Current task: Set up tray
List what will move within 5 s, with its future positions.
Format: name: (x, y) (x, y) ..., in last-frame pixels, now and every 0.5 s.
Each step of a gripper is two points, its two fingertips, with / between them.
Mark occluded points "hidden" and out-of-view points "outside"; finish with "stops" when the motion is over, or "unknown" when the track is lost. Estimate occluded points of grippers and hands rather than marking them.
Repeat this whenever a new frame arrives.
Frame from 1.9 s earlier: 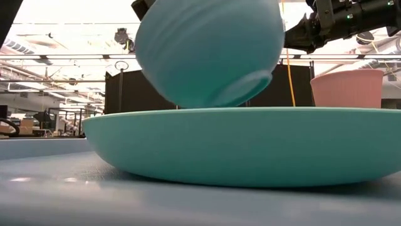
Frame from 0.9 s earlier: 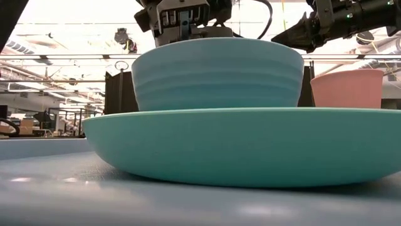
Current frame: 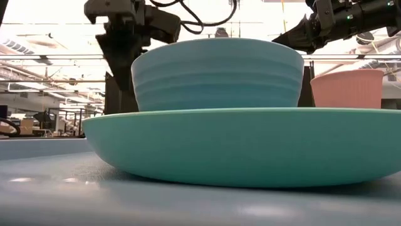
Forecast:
blue ribbed bowl: (217, 88) (217, 88) (217, 88) (229, 87) (242, 86) (263, 80) (284, 75) (301, 70) (301, 70) (301, 70) (308, 72)
teal plate: (247, 146) (247, 146) (247, 146) (253, 147) (260, 147) (267, 146) (274, 145) (279, 144) (279, 144) (279, 144) (287, 146)
pink cup: (347, 104) (347, 104) (347, 104) (352, 104) (356, 104) hidden hidden hidden hidden hidden hidden
robot's left gripper: (129, 97)/(122, 92) (94, 132)/(94, 132) (138, 134)/(138, 134) (154, 154)/(154, 154) (161, 152)/(161, 152) (172, 146)/(172, 146) (179, 140)/(179, 140) (186, 133)/(186, 133) (171, 123)/(171, 123) (121, 140)/(121, 140) (111, 162)/(111, 162)

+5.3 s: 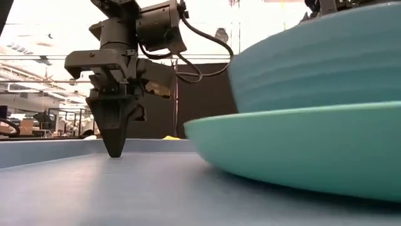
robot's left gripper: (105, 165)/(105, 165) (121, 149)/(120, 149) (144, 82)/(144, 82) (130, 114)/(130, 114) (128, 120)/(126, 123) (119, 132)/(116, 139) (118, 137)/(116, 144) (119, 142)/(120, 147) (118, 138)/(118, 144) (116, 149)/(115, 156) (114, 150)/(114, 152)

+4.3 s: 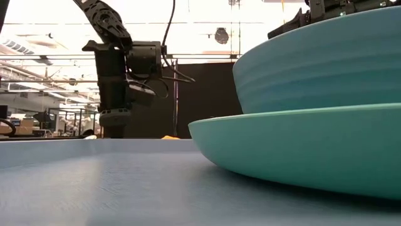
yellow cloth napkin: (142, 142) (138, 139) (134, 136) (130, 132) (114, 121) (96, 114) (86, 112) (76, 110) (85, 131) (94, 171) (93, 170)
robot's left gripper: (119, 141)/(119, 147) (116, 145)/(115, 152) (114, 150)/(114, 150) (125, 119)/(125, 119) (112, 98)/(112, 98) (112, 61)/(112, 61) (94, 26)/(94, 25) (61, 43)/(60, 41) (86, 52)/(68, 19) (119, 122)/(118, 121) (130, 143)/(130, 143)

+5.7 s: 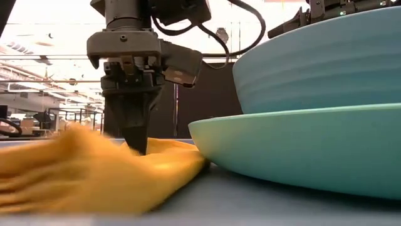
blue ribbed bowl: (323, 76) (323, 76) (310, 75) stops
teal plate: (304, 149) (304, 149) (291, 148) stops
yellow cloth napkin: (95, 171) (98, 171) (81, 166) stops
robot's left gripper: (140, 165)/(140, 165) (121, 166)/(121, 166) (100, 153)/(100, 153) (109, 137)/(109, 137) (141, 64)/(141, 64) (60, 92)/(60, 92) outside outside outside outside outside
robot's right gripper: (268, 36)/(268, 37) (268, 36)/(268, 37) (268, 36)/(268, 37) (268, 35)/(268, 37) (268, 37)/(268, 39) (268, 40)/(268, 41) stops

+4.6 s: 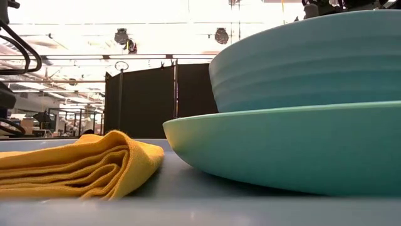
orange-handled fork: hidden hidden (44, 62) (51, 93) (58, 117) (44, 106) hidden (63, 146) hidden hidden hidden
robot's left gripper: outside outside (42, 67)/(44, 65) (70, 98)/(71, 97) (95, 115)/(97, 114) (65, 110)/(67, 109) (45, 148)/(47, 147) (53, 147)/(81, 136) (54, 98)/(75, 91) (59, 83)/(66, 84) (85, 113)/(88, 113)

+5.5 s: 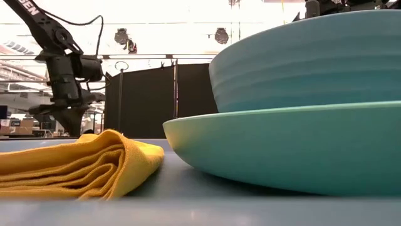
orange-handled spoon: hidden hidden hidden hidden (91, 80) (109, 56) (97, 86) (95, 107) (95, 126) (81, 143) (68, 148)
robot's left gripper: (75, 136)/(78, 135) (69, 141)/(76, 140) (69, 147)/(76, 147) (71, 143)/(72, 143) (112, 86)/(113, 85) (141, 67)/(142, 66) (137, 83)/(139, 82) (130, 128)/(131, 127) (132, 129)/(134, 128) (123, 142)/(124, 140) (110, 148)/(112, 147)
robot's right gripper: (268, 38)/(268, 39) (268, 38)/(268, 39) (268, 38)/(268, 39) (268, 38)/(269, 39) (268, 39)/(269, 39) (268, 38)/(269, 39) (268, 35)/(268, 36) (270, 30)/(270, 31) (272, 25)/(272, 27) stops

